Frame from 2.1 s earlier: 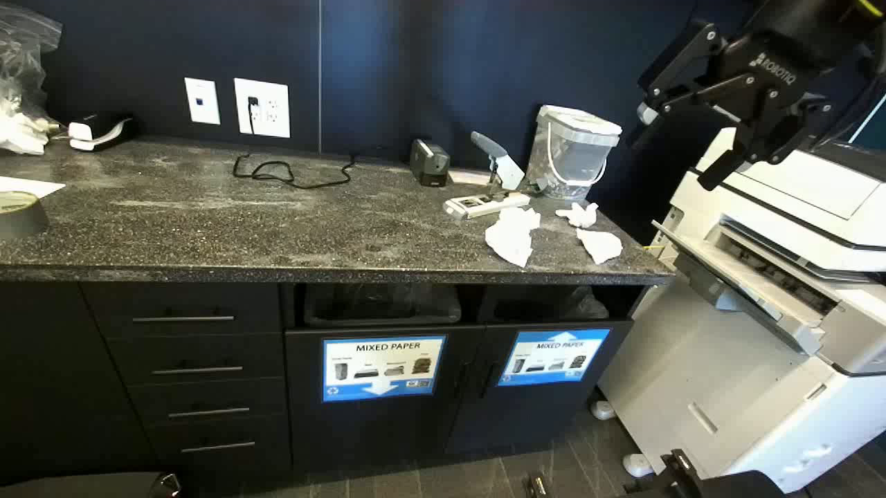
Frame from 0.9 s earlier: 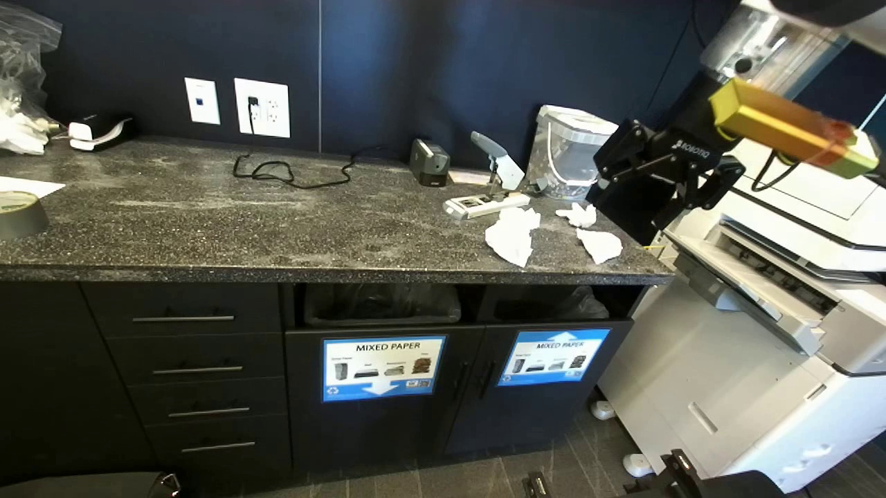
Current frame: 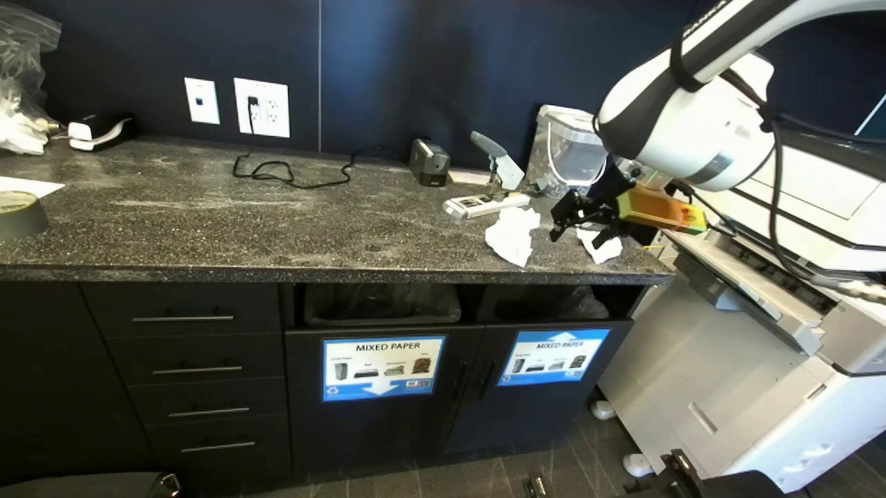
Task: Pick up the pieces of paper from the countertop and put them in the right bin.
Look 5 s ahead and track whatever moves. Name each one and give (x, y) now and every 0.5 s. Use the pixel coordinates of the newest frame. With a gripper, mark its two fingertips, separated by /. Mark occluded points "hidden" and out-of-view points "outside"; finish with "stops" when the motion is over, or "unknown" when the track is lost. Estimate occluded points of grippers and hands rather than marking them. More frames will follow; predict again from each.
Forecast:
large crumpled white paper: (509, 242) (509, 242) (509, 242) (509, 242) (509, 242) (508, 242) (505, 242) (502, 242) (506, 247) (516, 257) (544, 281)
gripper: (592, 244)/(554, 238) (559, 222)/(526, 216) (530, 224)/(500, 221) (520, 233)/(492, 235) (518, 235)/(490, 239) (517, 235)/(490, 240) (512, 239)/(491, 243) (502, 245)/(495, 246) (500, 251)/(494, 252) (514, 263)/(508, 265) (544, 304)/(538, 306)

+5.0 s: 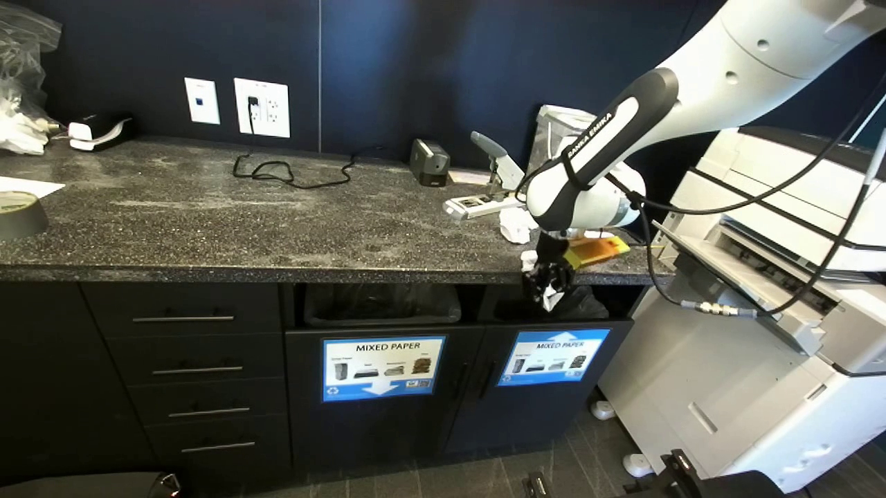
large crumpled white paper: (544, 281) (553, 303) (553, 316) (549, 320) (546, 317) hidden hidden hidden hidden hidden (541, 307)
gripper: (544, 304)/(538, 306) (564, 335)/(558, 336) (564, 345)/(558, 346) (553, 345)/(546, 345) (544, 333)/(538, 333) (542, 329)/(536, 328) (544, 321)/(538, 319) (543, 312)/(538, 310) (540, 314)/(528, 309) (546, 316)/(519, 304) (545, 310)/(517, 302)

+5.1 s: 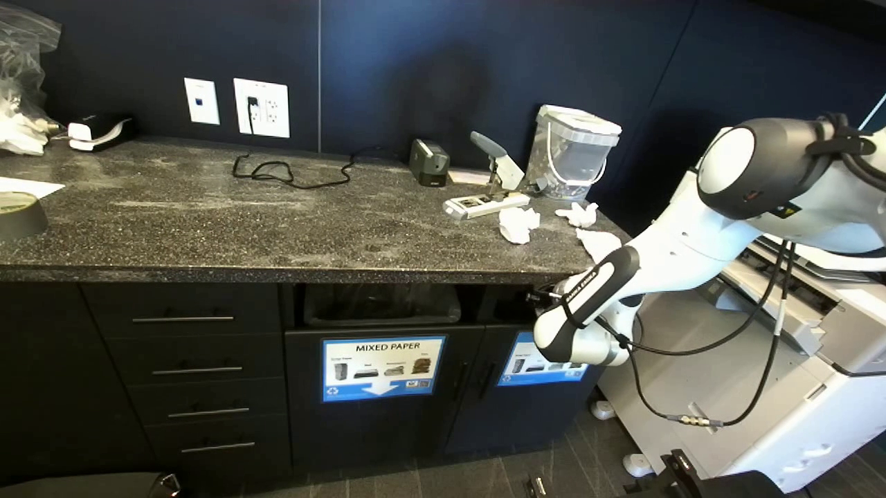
gripper: (545, 309)/(516, 302) (544, 298)/(517, 296) (554, 294)/(525, 295) (561, 296)/(531, 297) (553, 297)/(521, 297) (550, 296)/(520, 299) (561, 293)/(532, 298) (581, 279)/(553, 283) (583, 229)/(553, 229) (558, 218)/(528, 219) (548, 221)/(518, 220)

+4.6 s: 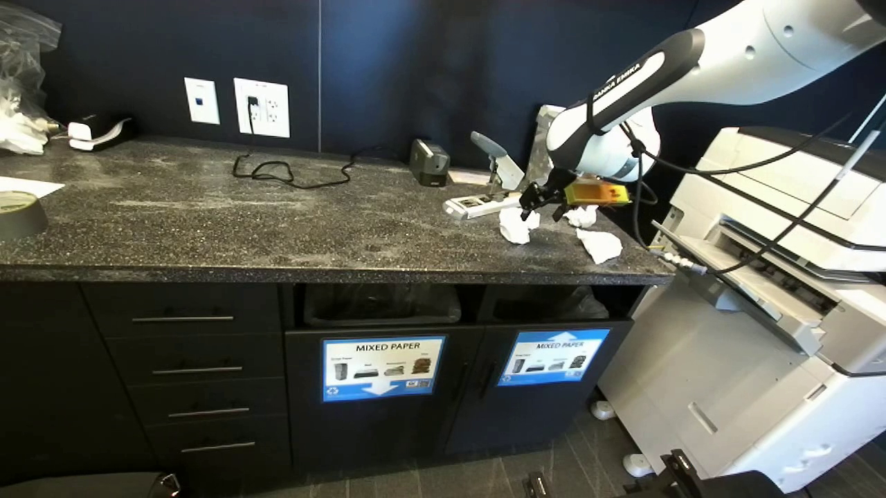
crumpled white paper: (518, 224) (518, 224) (518, 221) (515, 218) (509, 218) (504, 219) (502, 219) (502, 220) (509, 226) (525, 240) (542, 254)
gripper: (555, 218)/(525, 219) (546, 221)/(517, 220) (540, 222)/(511, 220) (533, 214)/(505, 212) (522, 216)/(494, 214) (516, 220)/(490, 219) (507, 221)/(494, 221) (504, 222)/(497, 222) (510, 228)/(504, 229) (528, 240)/(522, 242) (544, 255)/(538, 257)

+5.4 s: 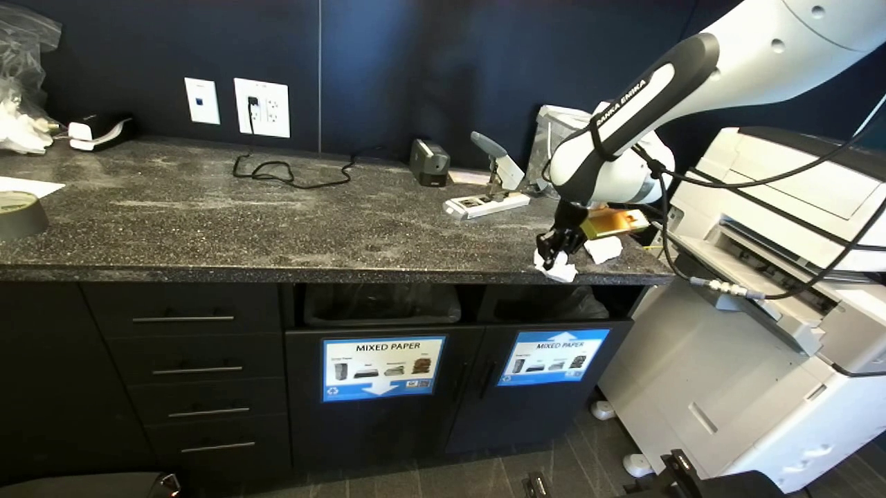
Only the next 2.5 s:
crumpled white paper: (555, 266) (560, 326) (557, 333) (551, 320) (544, 311) (540, 308)
gripper: (555, 267)/(548, 269) (561, 328)/(553, 330) (554, 333)/(546, 334) (549, 320)/(542, 320) (541, 313)/(534, 312) (538, 316)/(532, 315)

